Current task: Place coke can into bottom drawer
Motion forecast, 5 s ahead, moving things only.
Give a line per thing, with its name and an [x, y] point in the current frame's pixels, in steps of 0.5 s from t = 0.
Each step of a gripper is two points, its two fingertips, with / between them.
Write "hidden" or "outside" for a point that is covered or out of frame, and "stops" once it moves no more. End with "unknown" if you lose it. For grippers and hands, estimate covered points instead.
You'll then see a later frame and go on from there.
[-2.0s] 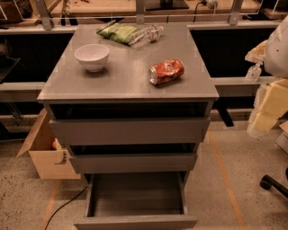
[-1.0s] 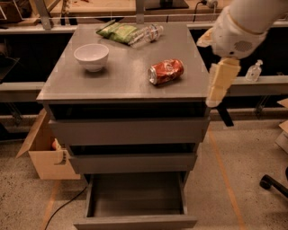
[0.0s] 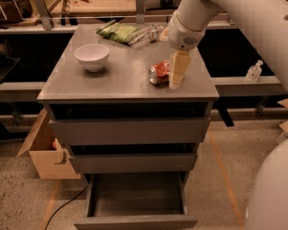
red coke can: [166, 72] [166, 72] [166, 72] [166, 72] [166, 73] [167, 75] [169, 75] [173, 79] [174, 88] [171, 111] [167, 136]
robot gripper with yellow fingers: [173, 87]/[161, 39] [171, 89]/[160, 43] [169, 91]/[160, 48] [168, 93]/[159, 53] [167, 92]/[160, 59] [167, 88]/[163, 67] [168, 87]/[164, 67] [172, 92]/[167, 71] [174, 102]/[168, 80] [171, 124]/[165, 102] [166, 149]/[162, 128]

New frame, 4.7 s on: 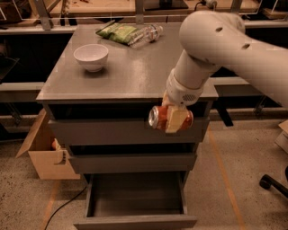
red coke can: [171, 118] [166, 145] [161, 172] [159, 170] [159, 173] [159, 179] [157, 184] [155, 188] [155, 189] [155, 195] [153, 199]
robot gripper with yellow fingers: [170, 132]/[165, 110] [164, 158]/[161, 137] [158, 184]/[157, 165] [156, 183]/[155, 163] [156, 185]/[155, 166] [155, 190]/[156, 171] [152, 194]/[155, 177] [150, 196]/[153, 181] [150, 198]/[154, 182] [149, 202]/[154, 187] [147, 205]/[152, 191]

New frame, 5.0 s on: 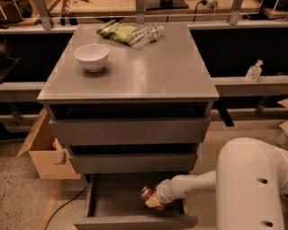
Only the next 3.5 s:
red coke can: [153, 199] [150, 199] [146, 199] [141, 198] [139, 198] [138, 198] stops
robot gripper with yellow fingers: [147, 205]/[152, 191] [144, 205]/[149, 192] [140, 205]/[145, 192] [135, 205]/[141, 191] [133, 204]/[139, 191] [132, 206]/[139, 190] [131, 209]/[141, 186] [130, 212]/[143, 184]

